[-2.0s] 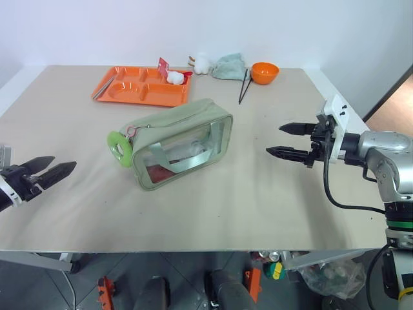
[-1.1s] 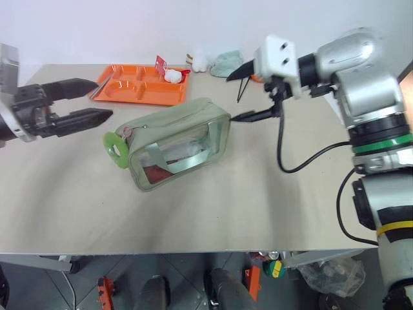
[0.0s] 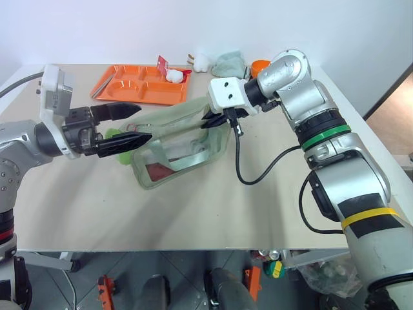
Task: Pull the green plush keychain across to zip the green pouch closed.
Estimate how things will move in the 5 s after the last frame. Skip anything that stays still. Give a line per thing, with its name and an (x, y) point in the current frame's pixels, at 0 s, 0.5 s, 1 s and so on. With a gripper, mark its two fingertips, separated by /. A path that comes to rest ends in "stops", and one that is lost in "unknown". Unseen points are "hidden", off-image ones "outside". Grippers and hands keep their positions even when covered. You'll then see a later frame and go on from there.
green pouch with clear window: (178, 141) (214, 125) (212, 134) (203, 137) (198, 146) (199, 148) (194, 149) stops
green plush ring keychain: (119, 147) (162, 111) (156, 119) (149, 121) (140, 131) (140, 136) (134, 139) (135, 139) (133, 136) (132, 138) (134, 134)
left gripper: (142, 108)/(152, 136) (126, 103)/(139, 127) (128, 104)/(141, 127) (128, 103)/(140, 127) (131, 108)/(142, 133) (138, 118)/(145, 149) (144, 118)/(150, 149) (141, 119)/(148, 147) (104, 123)/(121, 136) (117, 128)/(131, 136) (132, 134)/(136, 138)
right gripper: (202, 118)/(201, 127) (239, 111)/(236, 119) (237, 116)/(234, 124) (228, 123)/(225, 132) (233, 119)/(229, 131) (255, 92)/(249, 110) (259, 130)/(256, 148) (244, 129)/(235, 142) (238, 136)/(233, 141) stops

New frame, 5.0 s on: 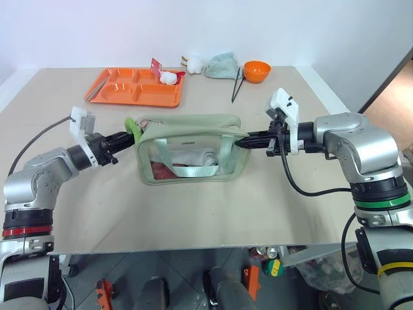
green plush ring keychain: (134, 134) (123, 98) (183, 119) (179, 116) (178, 116) (178, 116) (179, 116) (181, 117) (186, 118) (185, 118) (210, 117)
left gripper: (132, 134)/(136, 138) (119, 94)/(121, 98) (183, 108)/(187, 116) (153, 79)/(166, 99) (126, 139)/(134, 154) (139, 139)/(149, 152) (146, 140)/(150, 143) (148, 141)/(152, 144) (151, 143)/(156, 146) stops
right gripper: (239, 138)/(234, 143) (238, 138)/(234, 142) (237, 139)/(233, 144) (239, 138)/(235, 143) (237, 137)/(232, 141) (236, 137)/(232, 142) (237, 138)/(233, 143) (279, 94)/(261, 115) (203, 87)/(190, 105) (191, 98)/(183, 114) (213, 102)/(209, 112)

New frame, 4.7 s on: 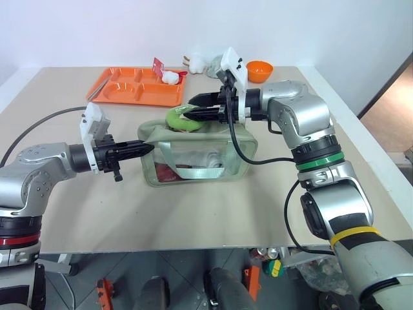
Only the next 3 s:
green plush ring keychain: (185, 118) (227, 116) (269, 113) (279, 132) (267, 157) (252, 158) (248, 161)
left gripper: (150, 143)/(154, 147) (150, 143)/(154, 146) (150, 142)/(154, 145) (151, 143)/(156, 146) (151, 142)/(155, 146) (147, 135)/(154, 141) (114, 136)/(129, 149)
right gripper: (188, 102)/(183, 114) (229, 101)/(226, 110) (271, 100)/(269, 106) (279, 124)/(277, 129) (264, 153)/(263, 158) (261, 129)/(254, 139) (298, 127)/(289, 142)

